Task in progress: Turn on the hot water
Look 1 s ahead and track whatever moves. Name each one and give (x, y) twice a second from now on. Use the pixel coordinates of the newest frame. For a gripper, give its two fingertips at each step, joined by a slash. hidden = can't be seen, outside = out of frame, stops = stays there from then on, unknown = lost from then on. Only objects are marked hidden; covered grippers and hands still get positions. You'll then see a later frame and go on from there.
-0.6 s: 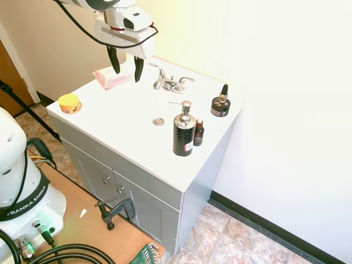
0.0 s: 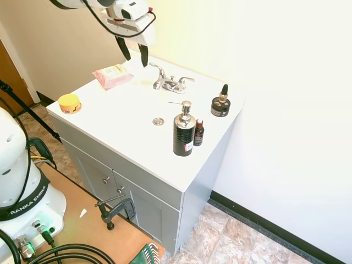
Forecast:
robot gripper: (129, 60)/(145, 67) (148, 59)/(162, 63) (154, 63)/(168, 66)

